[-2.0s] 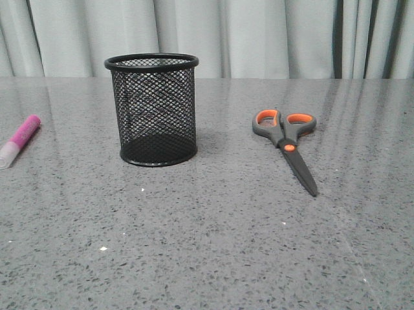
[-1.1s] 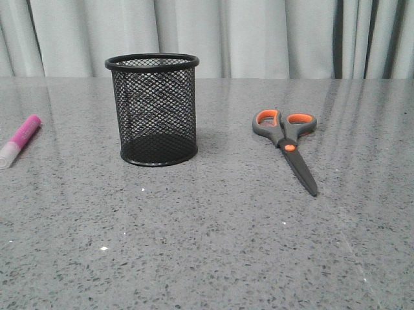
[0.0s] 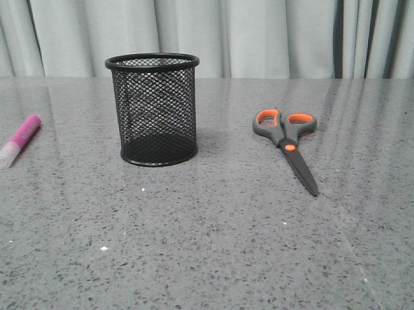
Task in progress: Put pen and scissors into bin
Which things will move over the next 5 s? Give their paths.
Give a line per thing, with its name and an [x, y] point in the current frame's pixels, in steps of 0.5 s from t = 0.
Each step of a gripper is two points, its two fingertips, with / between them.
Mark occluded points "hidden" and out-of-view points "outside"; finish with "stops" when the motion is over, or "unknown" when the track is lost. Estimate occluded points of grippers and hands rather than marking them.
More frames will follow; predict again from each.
pink pen: [19, 141] [19, 141] [19, 141] [19, 141] [19, 141] [19, 141] [19, 141] [19, 141] [21, 140] [28, 136] hidden
robot's left gripper: outside outside outside outside outside outside [6, 139]/[39, 132] [20, 157]/[51, 152] [24, 160]/[54, 156] [35, 161]/[42, 160] [5, 66]/[12, 65]

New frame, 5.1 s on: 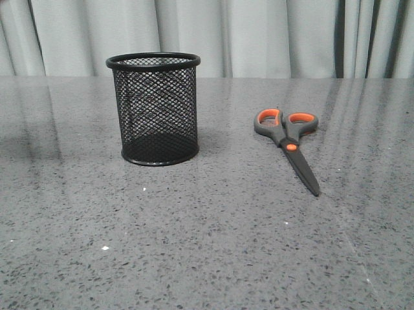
pink pen: hidden hidden hidden hidden [174, 52] [172, 67] [157, 93] stops
robot's left gripper: outside/[5, 25] outside [186, 18]/[193, 17] [193, 58]/[199, 57] [190, 71]/[197, 71] [190, 75]/[196, 76] [179, 36]/[215, 34] outside outside stops

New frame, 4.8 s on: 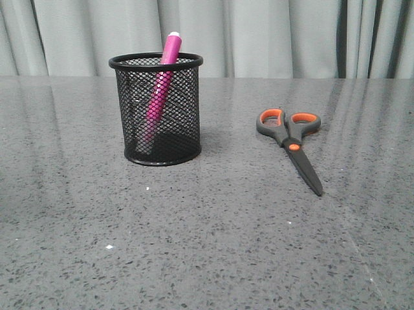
robot's right gripper: outside outside [403, 48]/outside [324, 89]/[365, 89] [295, 125]/[333, 124] [280, 144]/[317, 143] [276, 143]/[312, 141] [277, 142]/[313, 139] [278, 139]/[313, 135] [275, 118]/[311, 113] [273, 130]/[310, 122]

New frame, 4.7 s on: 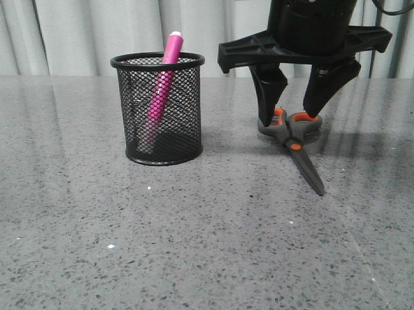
grey and orange scissors: [293, 144] [294, 144] [294, 144] [294, 144] [294, 144] [293, 144] [298, 137] [278, 46] [210, 0] [165, 0] [157, 7]
robot's right gripper: [270, 118]/[307, 111] [272, 140]/[308, 132] [270, 140]/[307, 134] [269, 141]/[308, 135] [274, 136]/[313, 131] [273, 142]/[309, 137] [282, 137]/[299, 134] [270, 9]/[288, 11] outside outside outside

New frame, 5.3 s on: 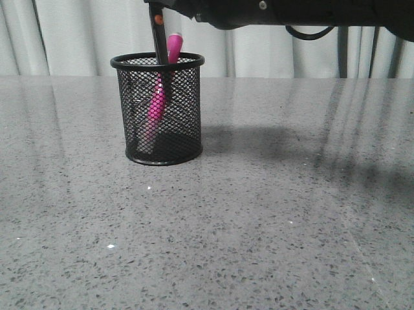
pink pen: [160, 93] [160, 93] [161, 93] [161, 94] [159, 93] [152, 92] stops
grey and orange scissors: [158, 18] [169, 56] [170, 58] [171, 61] [164, 63] [144, 67] [136, 68] stops
robot's right gripper: outside [156, 29]/[171, 31] [158, 38]/[173, 39] [160, 42]/[174, 42] [155, 42]/[178, 43] outside outside outside stops

